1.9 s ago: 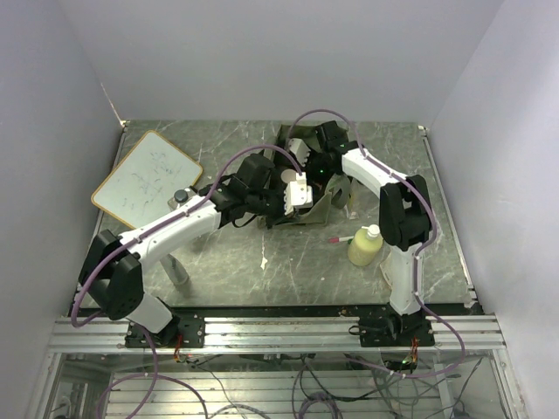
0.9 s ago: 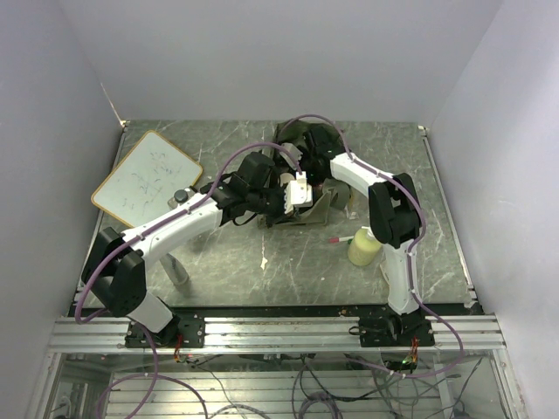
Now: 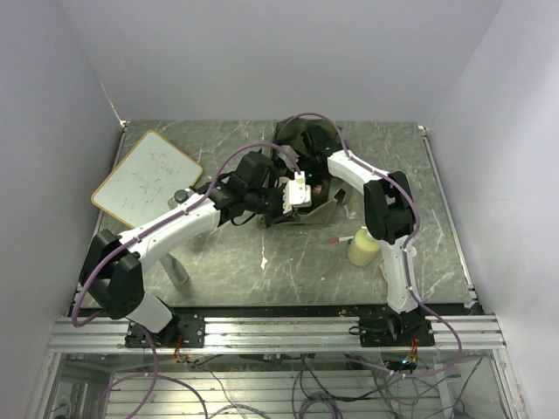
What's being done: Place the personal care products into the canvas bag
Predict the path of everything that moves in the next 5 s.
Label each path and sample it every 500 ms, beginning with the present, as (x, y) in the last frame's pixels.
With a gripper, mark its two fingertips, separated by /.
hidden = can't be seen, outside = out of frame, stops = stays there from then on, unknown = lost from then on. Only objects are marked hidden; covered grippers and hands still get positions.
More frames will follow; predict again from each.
orange bottle with pink cap: (313, 185) (312, 185) (311, 184) (310, 182) (308, 179) (309, 177) (310, 175) (312, 173) (314, 173) (319, 175) (317, 182)
right gripper: (303, 180)/(316, 182) (300, 178)/(313, 181) (298, 177)/(312, 181) (297, 175)/(311, 179) (295, 173)/(310, 176) (297, 170)/(312, 174) (299, 167)/(314, 171) (302, 162)/(318, 167) (304, 158)/(320, 163) stops

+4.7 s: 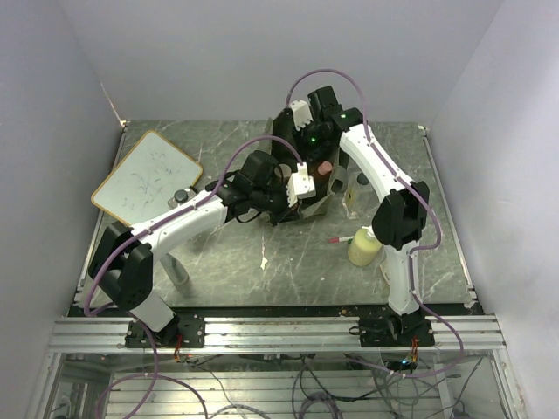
olive canvas bag: (304, 168) (304, 170) (305, 173) (305, 179) (304, 185) (304, 184) (304, 183) (305, 182) (306, 182) (305, 183) (304, 186)
orange bottle with pink cap: (319, 177) (315, 186) (312, 194) (312, 197) (313, 201) hidden hidden hidden (308, 192) stops
left gripper: (292, 218)/(292, 214) (292, 218)/(292, 213) (293, 220)/(293, 216) (291, 227)/(291, 222) (289, 232)/(289, 228) stops
right gripper: (303, 155)/(320, 161) (305, 155)/(321, 163) (310, 160)/(326, 172) (312, 178)/(326, 191) (312, 197)/(324, 208) (311, 203)/(322, 213) (311, 205)/(322, 214) (311, 185)/(322, 195) (312, 162)/(324, 174) (312, 176)/(324, 187) (311, 197)/(323, 208)

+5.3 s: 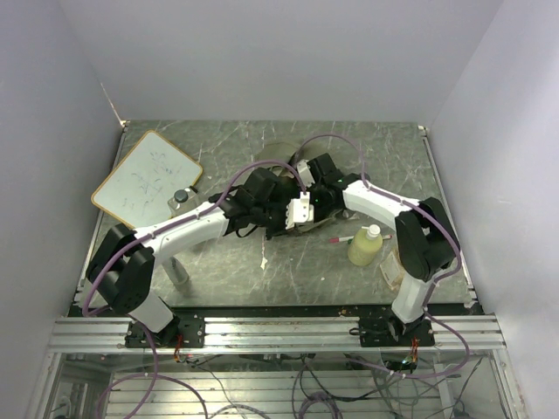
olive canvas bag: (304, 187) (304, 187) (303, 186) (303, 186) (302, 186) (302, 185) (303, 184) (304, 182) (302, 180) (298, 175) (297, 170)
orange bottle with pink cap: hidden (308, 194) (306, 190) hidden hidden hidden (302, 178) (303, 173) (300, 166) (296, 160) (295, 156)
left gripper: (289, 233)/(289, 229) (288, 234)/(288, 230) (288, 235)/(288, 230) (288, 236)/(288, 231) (287, 236)/(287, 231) (286, 235)/(286, 231) (286, 235)/(286, 231) (286, 236)/(286, 232) (285, 237)/(285, 232) (288, 229)/(288, 225) (290, 221)/(290, 217)
right gripper: (310, 205)/(321, 216) (310, 202)/(321, 213) (310, 197)/(322, 208) (310, 204)/(322, 214) (308, 208)/(319, 218) (307, 201)/(320, 211) (309, 187)/(322, 199) (309, 170)/(322, 183) (302, 158)/(315, 169) (295, 148)/(308, 158) (291, 142)/(305, 151)

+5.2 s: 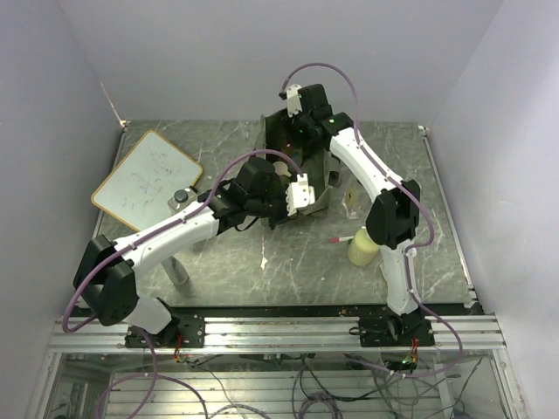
left gripper: (291, 218)/(291, 214) (292, 212)/(292, 208) (294, 208)/(292, 203) (301, 210)/(294, 201) (295, 195)/(290, 180) (279, 176)/(291, 151) (288, 174)/(298, 145) (284, 178)/(295, 154) (280, 183)/(292, 162) stops
right gripper: (289, 139)/(303, 148) (288, 137)/(302, 148) (287, 136)/(303, 148) (282, 121)/(306, 142) (297, 119)/(312, 143) (331, 147)/(345, 171) (314, 181)/(332, 201) (309, 189)/(327, 205) (303, 197)/(322, 210) stops

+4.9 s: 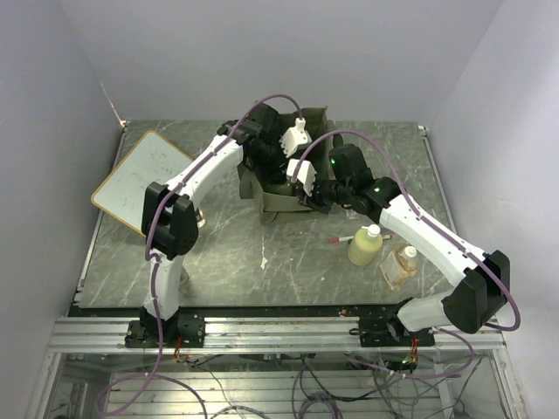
green bottle with beige pump: (278, 184) (278, 184) (276, 177) (274, 170) (273, 167) stops
left gripper: (279, 181)/(291, 166) (279, 179)/(289, 167) (276, 170)/(287, 158) (273, 161)/(284, 149) (273, 158)/(284, 146) (273, 160)/(283, 147) (272, 156)/(285, 140) (272, 149)/(288, 126) (266, 151)/(284, 124) (260, 156)/(279, 129) (260, 159)/(279, 131)
right gripper: (303, 199)/(320, 209) (303, 199)/(320, 209) (304, 198)/(321, 209) (303, 191)/(321, 204) (301, 188)/(319, 201) (297, 181)/(315, 196) (295, 177)/(315, 193) (302, 167)/(320, 186) (334, 152)/(344, 177) (363, 148)/(366, 179) (355, 159)/(360, 189)

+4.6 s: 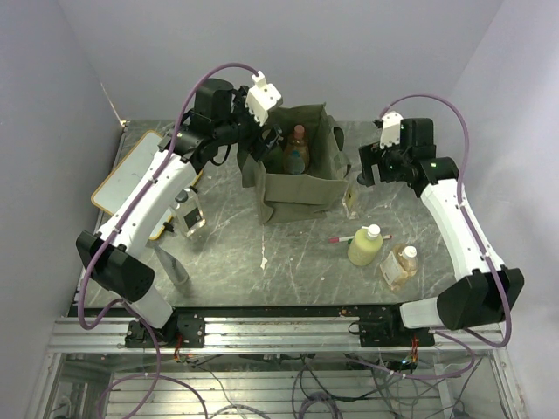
clear square bottle with yellow label: (355, 196) (355, 196) (355, 196) (359, 192) (377, 168) (379, 125) (350, 113) (316, 126) (298, 140) (296, 158) (298, 169)
left gripper: (260, 158)/(279, 131) (260, 159)/(280, 131) (261, 160)/(281, 132) (264, 165)/(283, 138) (272, 180)/(293, 159) (278, 190)/(300, 173) (276, 193)/(297, 178) (274, 195)/(291, 184) (272, 198)/(280, 191) (268, 200)/(271, 195) (267, 201)/(270, 196)
right gripper: (363, 153)/(368, 185) (353, 160)/(359, 189) (353, 162)/(358, 188) (360, 163)/(363, 184) (379, 139)/(382, 161) (383, 100)/(388, 125) (351, 90)/(361, 112) (315, 104)/(326, 124) (297, 119)/(310, 134) (295, 139)/(309, 150) (297, 151)/(311, 159)

